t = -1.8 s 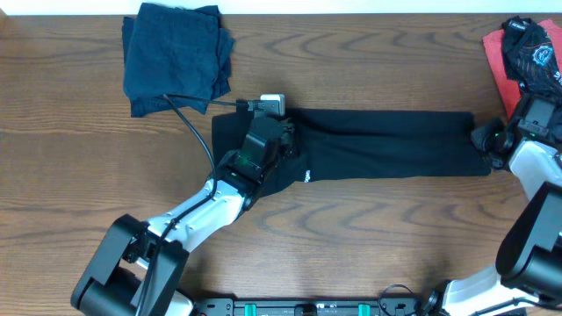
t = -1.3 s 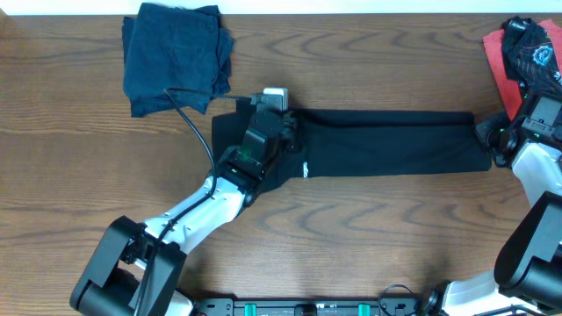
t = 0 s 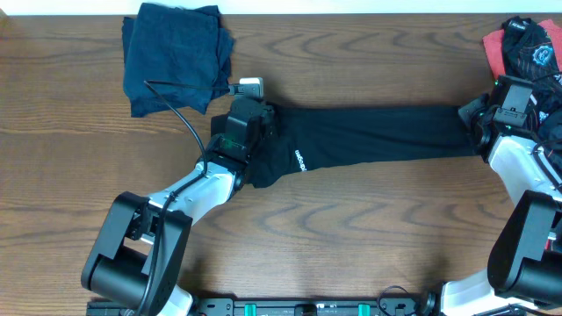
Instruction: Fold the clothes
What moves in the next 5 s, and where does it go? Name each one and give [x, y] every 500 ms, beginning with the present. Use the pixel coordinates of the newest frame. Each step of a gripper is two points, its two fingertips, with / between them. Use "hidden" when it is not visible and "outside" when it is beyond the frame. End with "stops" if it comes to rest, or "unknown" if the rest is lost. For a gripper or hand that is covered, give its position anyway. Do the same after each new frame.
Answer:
black shirt with white lettering: [338, 140] [342, 141] [342, 141] [342, 141] [342, 141] [342, 141] [342, 141] [342, 141] [342, 141] [345, 142] [360, 147]
robot's left gripper: [270, 96]/[271, 96] [257, 94]/[282, 95] [247, 90]/[278, 92] [287, 117]/[298, 120] [295, 126]/[301, 127] [281, 103]/[289, 104] [264, 93]/[288, 96] [243, 143]/[281, 148] [242, 148]/[280, 152] stops
robot's right gripper: [479, 112]/[479, 112] [466, 97]/[485, 126] [486, 90]/[516, 119] [467, 104]/[487, 122] [446, 105]/[468, 121] [445, 112]/[467, 128] [467, 108]/[500, 131] [464, 118]/[494, 137] [457, 125]/[482, 139] [458, 135]/[458, 135] [491, 158]/[491, 158]

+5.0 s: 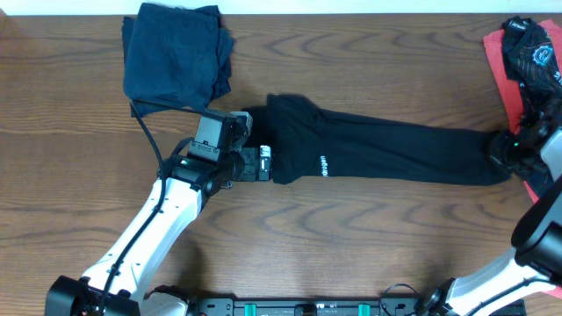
black shirt with white lettering: [360, 147] [360, 147] [344, 145] [341, 145] [341, 145] [341, 145] [341, 145] [341, 145] [341, 145] [341, 145] [356, 150]
robot's left gripper: [241, 150]/[280, 155] [241, 150]/[280, 155] [241, 150]/[279, 155] [241, 151]/[279, 156] [240, 153]/[279, 158] [240, 154]/[279, 158] [240, 154]/[279, 158] [240, 156]/[278, 160] [239, 158]/[277, 162] stops
robot's right gripper: [491, 158]/[491, 158] [489, 140]/[489, 140] [443, 131]/[443, 131] [420, 139]/[420, 139] [394, 140]/[434, 150] [431, 124]/[472, 141] [432, 147]/[465, 166] [426, 152]/[455, 169] [419, 151]/[447, 167] [431, 163]/[431, 163] [457, 165]/[457, 165]

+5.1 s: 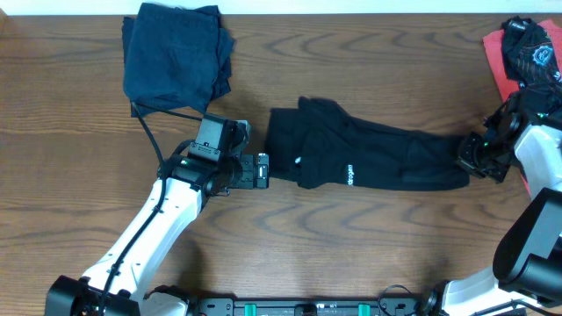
black shirt with white lettering: [360, 151] [362, 152] [353, 151] [343, 150] stops
robot's right gripper: [462, 168]/[462, 168] [466, 168]/[466, 168] [431, 155]/[431, 155] [398, 152]/[398, 152] [377, 151]/[393, 150] [357, 149]/[386, 149] [373, 142]/[403, 146] [420, 155]/[426, 157] [393, 173]/[395, 174] [386, 170]/[388, 170] [411, 134]/[415, 136]

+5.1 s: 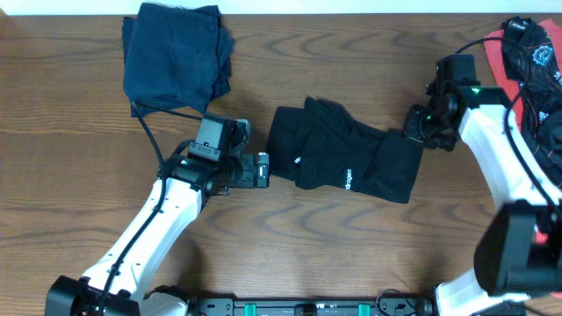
black shirt with white lettering: [342, 151] [339, 149] [334, 147] [332, 147] [330, 151] [336, 156] [341, 158] [342, 158] [342, 158] [342, 158] [345, 169]
robot's right gripper: [412, 137]/[413, 138] [393, 142]/[393, 142] [376, 124]/[376, 124] [379, 122]/[381, 122] [368, 170]/[369, 170] [398, 174]/[398, 174] [405, 171]/[406, 171] [413, 202]/[416, 203] [424, 182]/[427, 183] [400, 173]/[406, 176] [390, 198]/[390, 198]

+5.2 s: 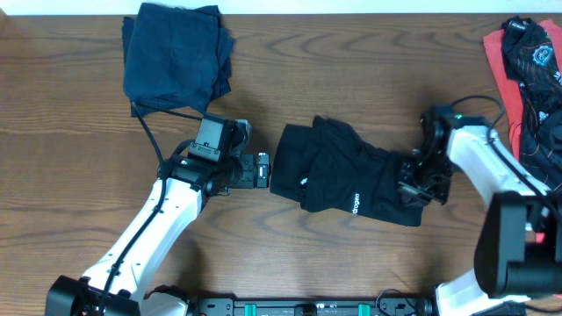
black shirt with white lettering: [346, 173] [346, 173] [346, 173] [347, 169] [349, 157] [352, 150] [354, 151] stops
robot's right gripper: [404, 203]/[408, 205] [420, 203]/[427, 206] [408, 209]/[417, 214] [408, 205]/[413, 207] [417, 175]/[417, 175] [422, 160]/[426, 162] [412, 146]/[432, 152] [383, 148]/[408, 149] [381, 165]/[404, 161] [390, 166]/[399, 165] [396, 174]/[396, 174]

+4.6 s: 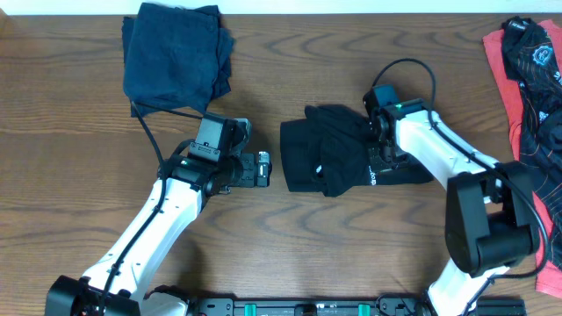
robot's right gripper: [393, 168]/[394, 168] [398, 178]/[398, 178] [399, 184]/[399, 184] [395, 188]/[395, 188] [371, 200]/[397, 197] [374, 173]/[390, 173] [377, 158]/[390, 160] [374, 159]/[386, 161] [382, 156]/[382, 156] [390, 147]/[390, 147] [382, 151]/[394, 153]

